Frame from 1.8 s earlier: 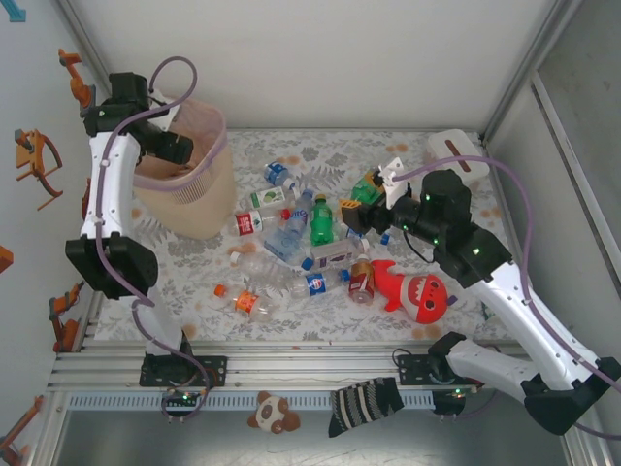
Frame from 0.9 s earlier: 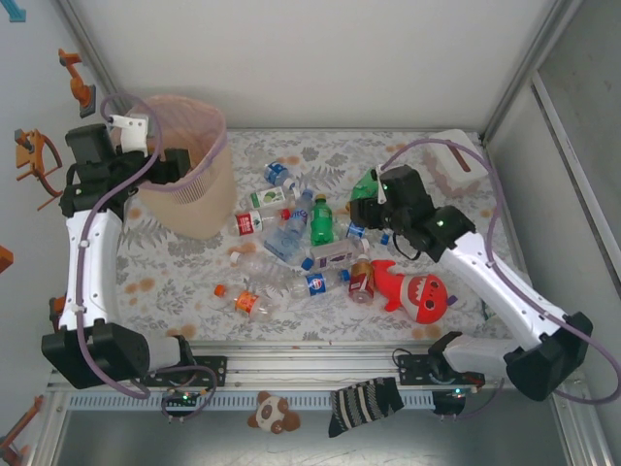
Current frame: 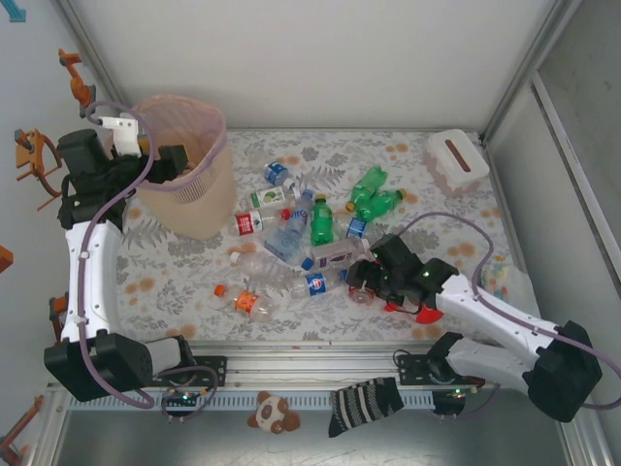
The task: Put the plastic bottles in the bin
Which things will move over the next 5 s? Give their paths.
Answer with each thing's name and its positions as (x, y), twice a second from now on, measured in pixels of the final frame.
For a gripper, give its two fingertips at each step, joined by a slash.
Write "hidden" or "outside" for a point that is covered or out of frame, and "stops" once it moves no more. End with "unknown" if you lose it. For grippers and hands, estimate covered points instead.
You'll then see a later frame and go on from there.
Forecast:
amber tea bottle with white cap: (361, 280) (361, 279) (359, 278) (359, 277) (361, 276) (364, 265) (369, 238) (356, 215) (330, 192) (314, 180) (311, 179)
robot's left gripper: (155, 143)/(184, 148) (155, 142)/(184, 148) (156, 142)/(184, 148) (156, 142)/(184, 148) (156, 142)/(184, 148) (156, 142)/(184, 148) (163, 141)/(189, 148) (200, 137)/(220, 154) (254, 146)/(264, 177) (296, 157)/(296, 200) (316, 165)/(313, 201)
robot's right gripper: (352, 279)/(378, 291) (346, 282)/(370, 299) (345, 278)/(363, 293) (345, 279)/(362, 293) (346, 279)/(361, 291) (360, 281)/(375, 293) (368, 252)/(386, 256) (351, 237)/(368, 227) (327, 213)/(339, 197) (312, 203)/(321, 182) (309, 204)/(316, 182)

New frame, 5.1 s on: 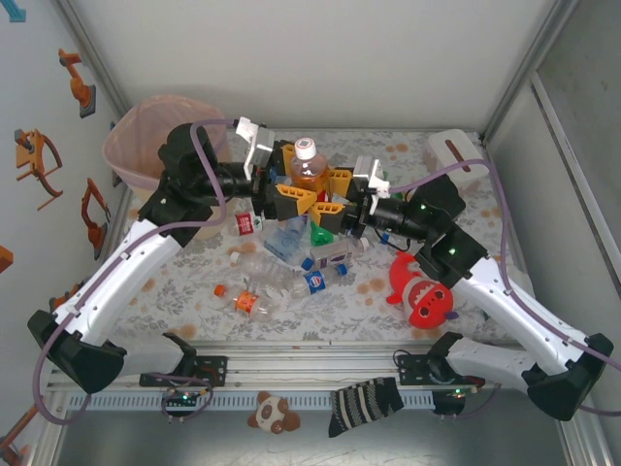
amber tea bottle with white cap: (310, 179) (310, 179) (308, 178) (269, 159) (206, 128) (185, 136) (175, 154) hidden hidden hidden hidden
robot's left gripper: (317, 167)/(314, 200) (318, 171)/(316, 196) (318, 172)/(316, 197) (287, 147)/(294, 168) (203, 110)/(223, 122) (177, 126)/(196, 133) (190, 154)/(206, 159) (201, 179)/(216, 182) (200, 181)/(221, 185) (191, 159)/(216, 164) (177, 140)/(204, 146)
robot's right gripper: (309, 203)/(316, 182) (309, 204)/(316, 182) (308, 208)/(320, 177) (322, 211)/(337, 179) (328, 208)/(348, 179) (326, 210)/(346, 182) (324, 210)/(344, 182) (324, 211)/(343, 183) (324, 209)/(344, 183) (324, 212)/(344, 186) (294, 235)/(310, 209)

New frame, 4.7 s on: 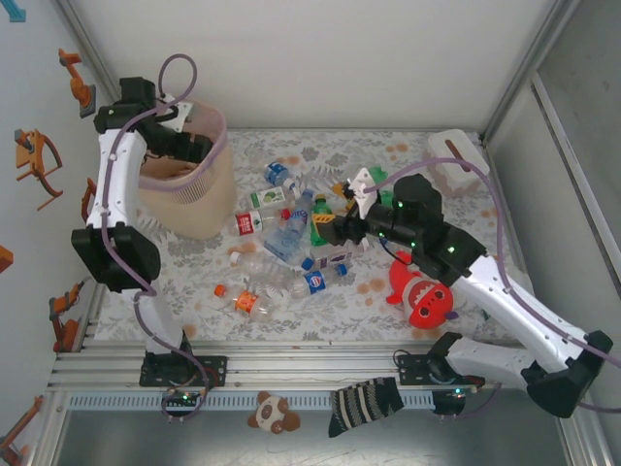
clear bottle with orange cap and label: (244, 301) (244, 301) (244, 301) (244, 301) (244, 301) (244, 302) (245, 301) (248, 300) (255, 266) (276, 212) (291, 184)
robot's left gripper: (185, 148)/(210, 154) (172, 132)/(200, 138) (160, 122)/(192, 130) (156, 118)/(189, 126) (159, 116)/(191, 124) (160, 116)/(191, 124) (160, 116)/(191, 124) (160, 115)/(191, 123) (173, 115)/(200, 123) (197, 104)/(219, 121) (244, 116)/(257, 145)
robot's right gripper: (313, 217)/(331, 192) (280, 258)/(294, 232) (253, 296)/(267, 271) (242, 311)/(256, 286) (245, 316)/(258, 291) (253, 322)/(267, 294) (257, 327)/(268, 301) (258, 323)/(267, 303) (255, 296)/(267, 276) (276, 238)/(292, 220) (283, 208)/(299, 186)

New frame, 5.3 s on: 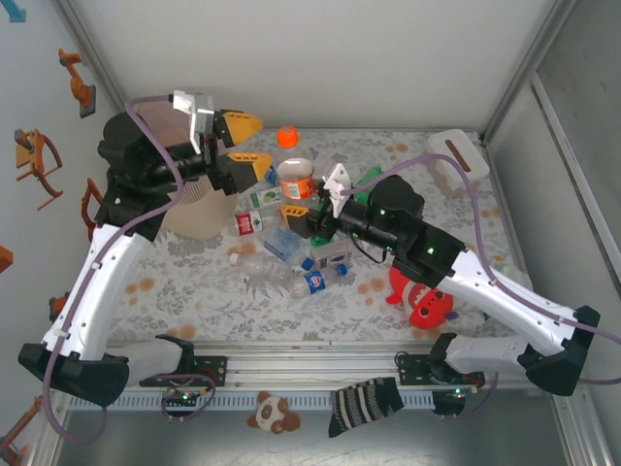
clear bottle with orange cap and label: (295, 178) (292, 181) (291, 182) (290, 182) (285, 172) (247, 140) (189, 123) (169, 135) hidden hidden hidden
robot's left gripper: (262, 126)/(270, 162) (290, 150)/(286, 196) (299, 159)/(293, 196) (299, 164)/(295, 192) (297, 161)/(296, 187) (248, 119)/(263, 137) (184, 104)/(206, 114) (159, 129)/(179, 135) (168, 159)/(185, 165) (177, 179)/(194, 184) (174, 177)/(200, 183)
robot's right gripper: (283, 206)/(299, 183) (281, 212)/(293, 186) (279, 215)/(291, 188) (279, 215)/(291, 188) (281, 222)/(298, 184) (303, 215)/(326, 178) (303, 215)/(326, 179) stops

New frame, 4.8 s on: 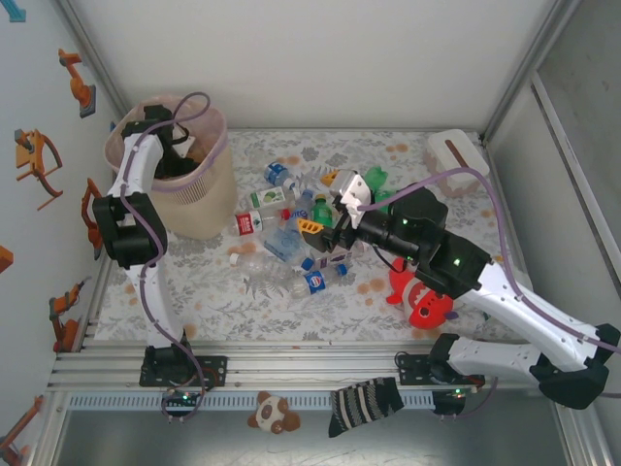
clear unlabelled bottle with white cap: (262, 268) (262, 268) (262, 268) (262, 268) (262, 268) (262, 268) (262, 268) (262, 267) (260, 268) (255, 256) (258, 227)
robot's left gripper: (175, 178)/(198, 183) (170, 166)/(198, 171) (157, 141)/(188, 145) (152, 128)/(183, 130) (157, 129)/(187, 133) (164, 140)/(193, 144) (162, 138)/(191, 143) (163, 137)/(192, 142) (162, 137)/(191, 142) (161, 132)/(190, 137) (174, 116)/(198, 125)
robot's right gripper: (299, 219)/(322, 183) (302, 218)/(325, 183) (301, 220)/(323, 185) (293, 232)/(314, 201) (303, 267)/(314, 238) (275, 273)/(284, 246) (264, 275)/(273, 250) (266, 280)/(275, 256) (269, 282)/(276, 263) (266, 278)/(273, 259) (265, 252)/(276, 233)

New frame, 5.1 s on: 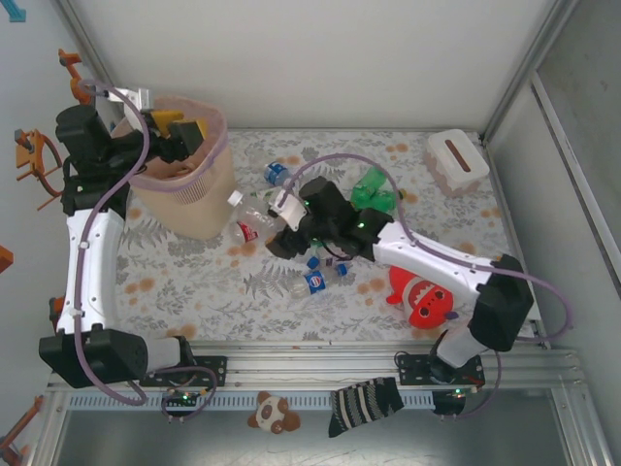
clear unlabelled bottle with white cap: (260, 219) (292, 172) (306, 159) (307, 156) (307, 156) (306, 156) (277, 135) (229, 118) (182, 131) (165, 148) hidden
robot's left gripper: (184, 114)/(206, 125) (224, 109)/(240, 134) (282, 124)/(286, 162) (314, 142)/(309, 179) (316, 149)/(311, 176) (316, 151)/(311, 176) (292, 132)/(295, 153) (236, 105)/(254, 121) (183, 114)/(204, 126) (162, 137)/(181, 145) (176, 166)/(193, 171)
robot's right gripper: (268, 242)/(279, 223) (287, 203)/(300, 183) (294, 188)/(306, 166) (294, 186)/(305, 164) (294, 187)/(304, 164) (293, 191)/(305, 162) (300, 195)/(316, 165) (306, 202)/(323, 171) (301, 203)/(318, 173) stops

